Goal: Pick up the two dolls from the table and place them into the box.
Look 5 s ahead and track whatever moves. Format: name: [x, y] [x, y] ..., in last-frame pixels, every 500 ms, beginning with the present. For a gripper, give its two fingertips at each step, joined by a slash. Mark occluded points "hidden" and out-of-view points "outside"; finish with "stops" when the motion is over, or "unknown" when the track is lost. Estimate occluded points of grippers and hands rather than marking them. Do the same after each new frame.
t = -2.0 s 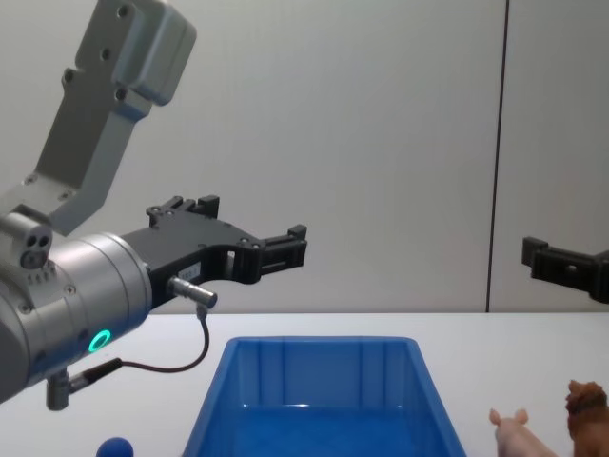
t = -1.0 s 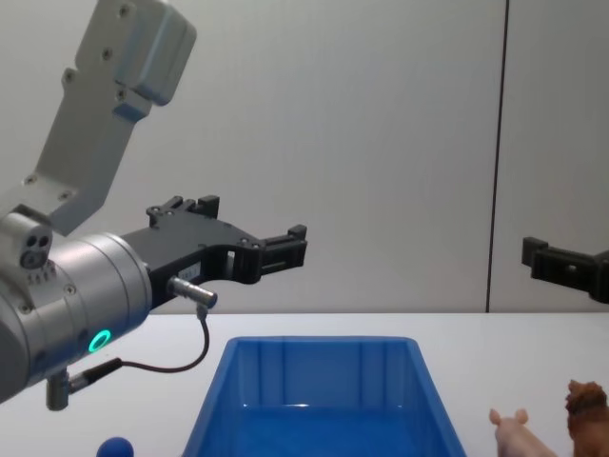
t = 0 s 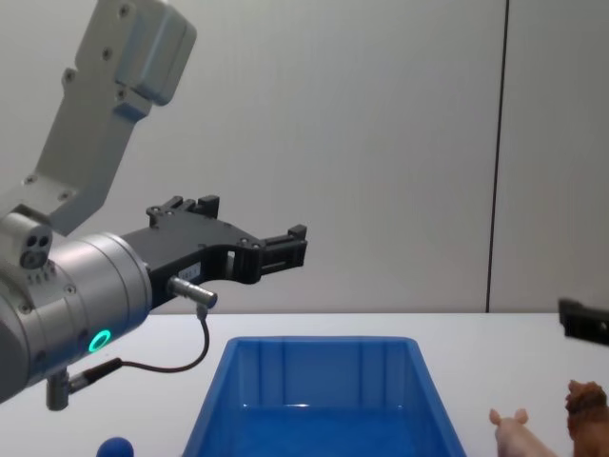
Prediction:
brown toy lion: [595, 429] [595, 429] [595, 429] [596, 429] [598, 427] [551, 393] [492, 351] [432, 308] [309, 443] [273, 442] [273, 442]
right gripper: [565, 315]/[607, 293] [595, 382]/[607, 359] [599, 431]/[607, 409] [594, 450]/[607, 427] outside outside outside [424, 346]/[458, 336] [377, 347]/[435, 331] [402, 352]/[488, 330] [480, 373]/[571, 350]

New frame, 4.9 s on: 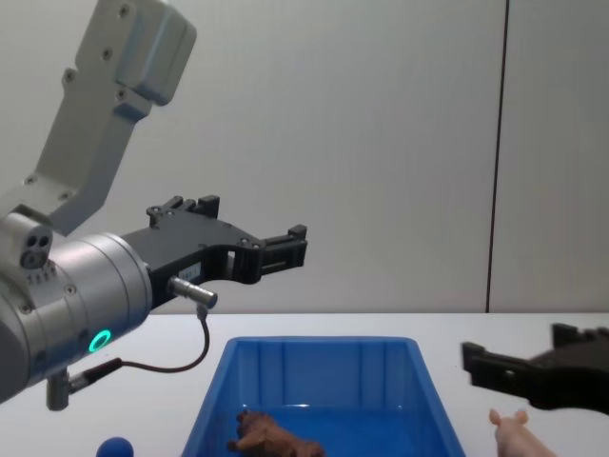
pink toy pig: [523, 446] [523, 446] [525, 445] [526, 445] [488, 443] [425, 439] [362, 436] [343, 438] [353, 445] [360, 448] [360, 448]
left gripper: [210, 206]/[299, 243] [210, 206]/[299, 243] [210, 206]/[299, 243] [210, 206]/[299, 243] [210, 206]/[299, 243] [210, 206]/[299, 243] [210, 206]/[299, 243] [210, 206]/[299, 243] [210, 207]/[298, 244] [192, 227]/[281, 263] [150, 274]/[238, 308]
right gripper: [470, 361]/[561, 338] [520, 421]/[607, 398] outside outside outside outside [374, 319]/[438, 301] [404, 323]/[476, 305] [455, 329]/[541, 311] [489, 333]/[583, 316] [500, 334]/[593, 317]

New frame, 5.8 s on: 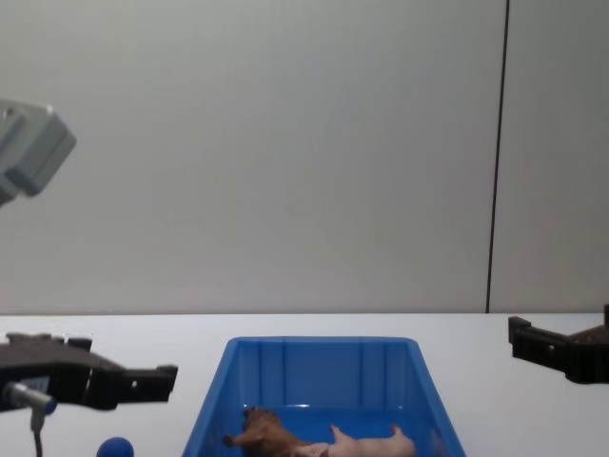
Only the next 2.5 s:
blue rounded toy: [115, 454] [115, 453] [116, 453] [127, 436] [184, 358] [241, 279]
left gripper: [82, 350]/[169, 381] [88, 383]/[156, 407] [95, 416]/[143, 433] [111, 424]/[143, 437] [167, 337]/[199, 349] [224, 249]/[255, 261]

